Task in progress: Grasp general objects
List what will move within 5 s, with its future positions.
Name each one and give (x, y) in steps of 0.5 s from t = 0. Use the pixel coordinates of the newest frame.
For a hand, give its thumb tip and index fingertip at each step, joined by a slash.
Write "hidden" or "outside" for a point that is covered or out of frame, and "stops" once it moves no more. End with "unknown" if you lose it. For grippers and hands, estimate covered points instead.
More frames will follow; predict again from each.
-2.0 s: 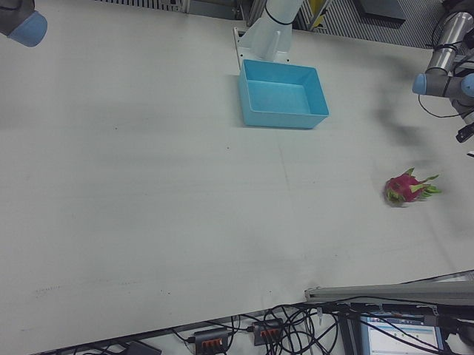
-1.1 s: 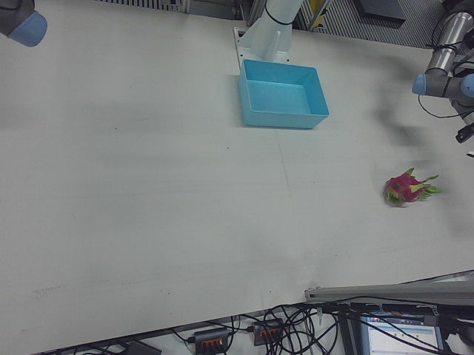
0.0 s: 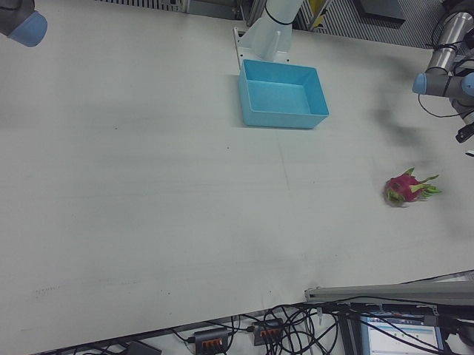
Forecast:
white five-fingered robot hand: (465, 153)/(473, 187) (467, 149)/(473, 185) (467, 143)/(473, 185) (466, 137)/(473, 184) (440, 139)/(473, 191) (409, 147)/(469, 199) (400, 151)/(458, 203) (391, 155)/(446, 206) (388, 158)/(443, 207) stops

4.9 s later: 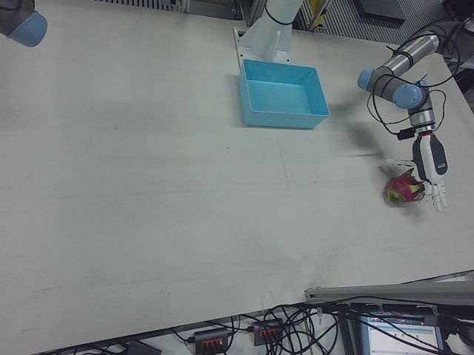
pink dragon fruit: (407, 188) (407, 188) (407, 188) (406, 187) (403, 186) (401, 185) (400, 185) (401, 183) (402, 180) (402, 165) (402, 149)
white five-fingered robot hand: (387, 160)/(446, 206) (386, 162)/(446, 207) (386, 164)/(446, 208) (384, 166)/(445, 209) (380, 167)/(441, 209) (376, 168)/(440, 207) (374, 168)/(440, 206) (374, 169)/(432, 199) (374, 169)/(420, 191) (374, 148)/(413, 180) (375, 126)/(407, 169)

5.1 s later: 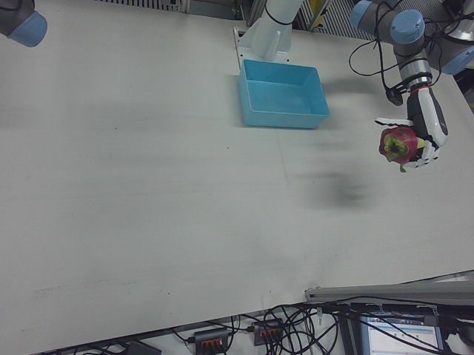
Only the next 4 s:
pink dragon fruit: (402, 145) (356, 110) (326, 83) (309, 63) (298, 44) (294, 40) (294, 39) (299, 42) (301, 43)
white five-fingered robot hand: (375, 120)/(405, 166) (347, 76)/(348, 130) (330, 48)/(311, 100) (323, 33)/(292, 75) (316, 19)/(280, 54) (310, 20)/(277, 45) (309, 24)/(278, 42) (314, 28)/(283, 44) (317, 30)/(286, 44)

